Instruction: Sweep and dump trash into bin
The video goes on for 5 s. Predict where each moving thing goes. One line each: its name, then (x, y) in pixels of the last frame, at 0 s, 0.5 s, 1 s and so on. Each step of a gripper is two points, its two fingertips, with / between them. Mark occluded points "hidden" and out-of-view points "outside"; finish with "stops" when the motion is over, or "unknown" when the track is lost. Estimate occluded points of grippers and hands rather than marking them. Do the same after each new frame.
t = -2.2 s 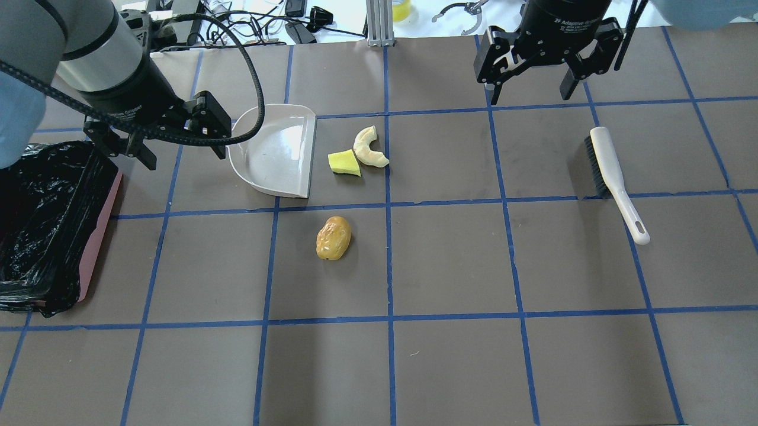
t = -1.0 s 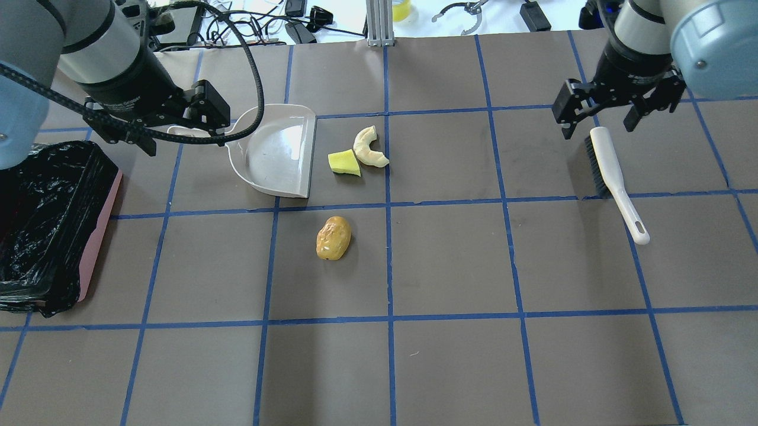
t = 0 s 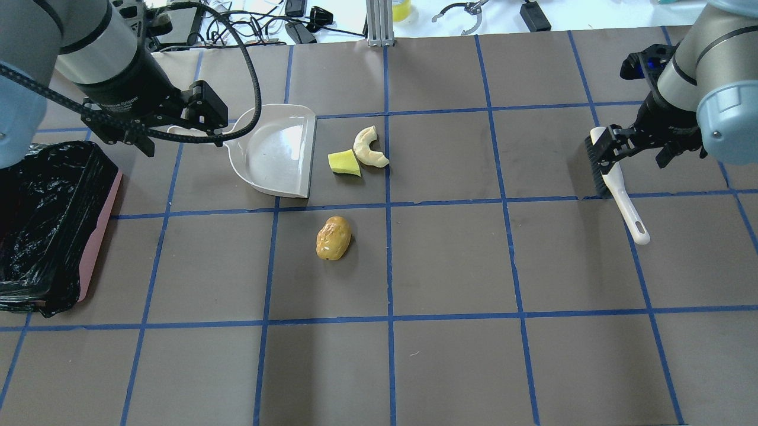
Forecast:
white brush with black bristles: (614, 180) (614, 180) (614, 180) (614, 180) (614, 180) (614, 180) (614, 177) (612, 173) (581, 156) (511, 145) (454, 149)
robot's left gripper: (157, 152)/(219, 142) (159, 148)/(219, 142) (162, 144)/(222, 141) (173, 132)/(226, 140) (195, 135)/(228, 160) (202, 125)/(205, 161) (208, 122)/(202, 158) (208, 128)/(203, 161) (206, 140)/(204, 152) stops
robot's right gripper: (604, 170)/(656, 165) (598, 201)/(645, 197) (596, 210)/(641, 206) (608, 215)/(648, 212) (612, 217)/(645, 215) (616, 221)/(635, 220) (618, 224)/(631, 223) (620, 217)/(633, 216) (587, 200)/(601, 199) (511, 191)/(525, 190) (448, 196)/(461, 196)

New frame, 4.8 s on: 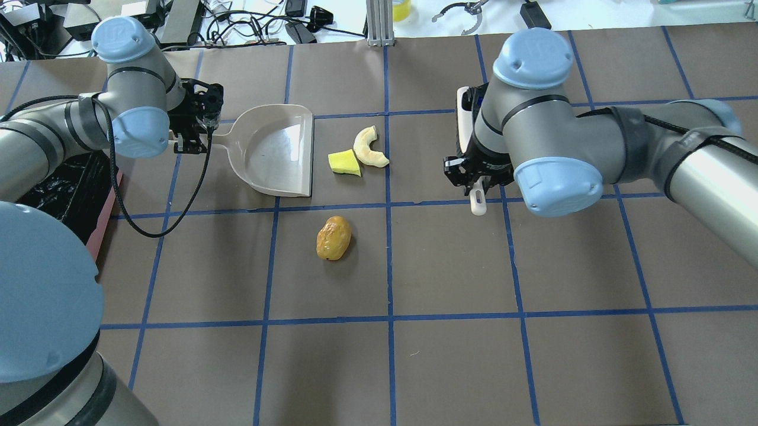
white dustpan: (263, 148) (265, 152) (265, 153) (265, 153) (265, 154) (264, 153) (262, 154) (257, 164) (250, 216) (250, 245) (248, 249)
white brush with black bristles: (469, 147) (422, 154) (395, 158) (362, 163) (329, 168) (305, 171) (298, 174) (337, 192) (370, 257) (346, 268) (335, 266)
yellow sponge piece: (345, 163) (345, 163) (343, 163) (319, 164) (295, 165) hidden hidden (258, 178) (251, 222) (254, 250) (252, 254)
pale curved peel piece: (370, 148) (370, 148) (370, 148) hidden hidden hidden hidden (283, 160) (280, 203) hidden hidden
robot's left gripper: (206, 140)/(204, 153) (208, 145)/(206, 158) (208, 147)/(206, 160) (209, 148)/(208, 160) (210, 148)/(208, 160) (210, 147)/(208, 159) (207, 143)/(205, 156) (199, 154)/(197, 166) (190, 201)/(186, 215) (194, 235)/(190, 250) (191, 234)/(188, 249)
robot's right gripper: (466, 193)/(480, 193) (413, 201)/(426, 202) (392, 205)/(405, 205) (370, 210)/(382, 211) (323, 212)/(335, 214) (277, 216)/(289, 219) (280, 212)/(293, 216) (325, 241)/(339, 244) (353, 305)/(368, 308) (332, 318)/(347, 321) (324, 312)/(338, 314)

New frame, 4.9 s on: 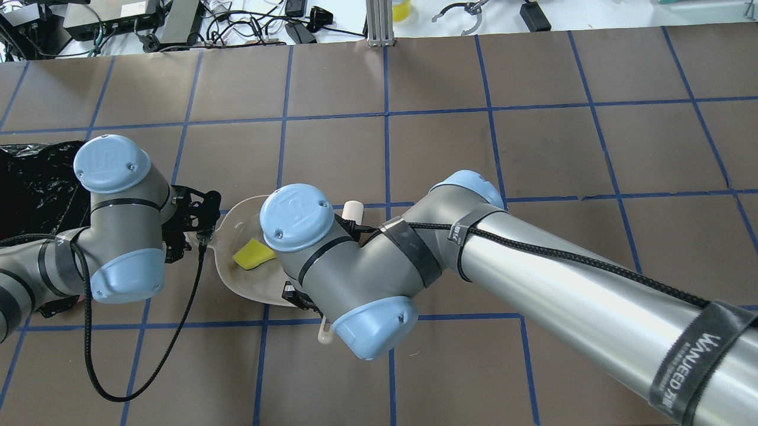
white dustpan: (249, 250) (247, 248) (246, 242) (243, 237) (240, 231) (236, 225) (162, 165) hidden hidden hidden hidden
white brush with black bristles: (339, 269) (323, 260) (290, 256) (304, 246) (319, 237) (334, 226) (436, 150) (505, 142) (571, 140) (596, 142) (600, 147)
yellow sponge piece: (252, 254) (249, 253) (240, 251) (238, 246) (236, 241) (232, 236) (157, 182) hidden hidden hidden hidden
pale curved peel piece: hidden hidden hidden hidden hidden (245, 210) (170, 150) hidden hidden (1, 185) (33, 201)
golden-brown potato: hidden hidden (285, 216) (278, 210) (270, 205) (262, 198) (193, 133) hidden hidden (34, 209) (24, 212)
robot's left gripper: (192, 235)/(188, 250) (190, 233)/(187, 248) (188, 230)/(185, 245) (187, 225)/(184, 240) (187, 224)/(184, 239) (174, 219)/(173, 234) (93, 168)/(92, 184) outside outside outside outside
robot's right gripper: (326, 314)/(340, 316) (312, 303)/(326, 305) (267, 302)/(281, 306) (242, 316)/(256, 320) (273, 309)/(287, 312) (325, 274)/(339, 275) (427, 204)/(441, 204) (530, 166)/(545, 165) (592, 176)/(607, 177) (602, 188)/(615, 187) (605, 189)/(619, 189)

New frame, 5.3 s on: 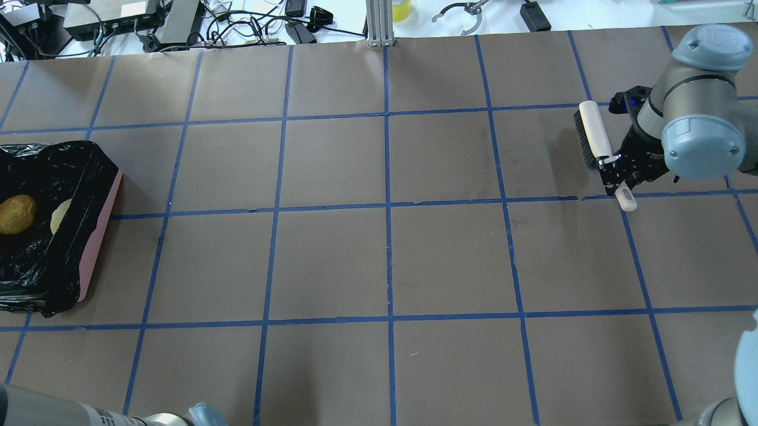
white dustpan: hidden hidden hidden (65, 63) (163, 72) (237, 109) (257, 135) (264, 144) (268, 149) stops
robot's left gripper: outside outside outside outside (104, 38)/(101, 55) (179, 100)/(177, 114) (200, 126)/(197, 138) (209, 136)/(206, 149) (222, 114)/(217, 147) (213, 99)/(227, 138) (173, 127)/(220, 148)
robot's right gripper: (608, 193)/(622, 192) (609, 196)/(622, 195) (608, 197)/(621, 196) (606, 198)/(622, 197) (606, 197)/(626, 196) (604, 199)/(626, 198) (602, 203)/(624, 202) (598, 204)/(621, 204) (598, 202)/(621, 202) (611, 175)/(640, 174) (587, 131)/(622, 127)

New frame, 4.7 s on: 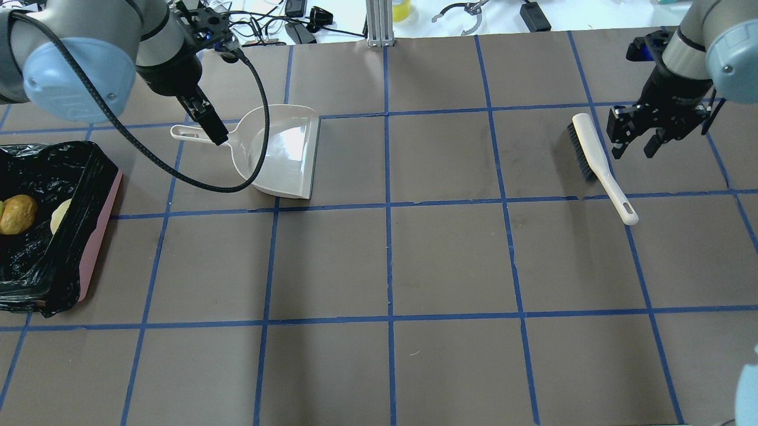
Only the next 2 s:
robot's left gripper: (195, 107)/(223, 141) (159, 142)/(216, 154) (153, 140)/(215, 140) (134, 128)/(199, 130) (136, 130)/(201, 132)
robot's right gripper: (614, 155)/(644, 154) (563, 123)/(599, 117) (543, 122)/(583, 113) (532, 110)/(595, 98) (522, 104)/(585, 96)

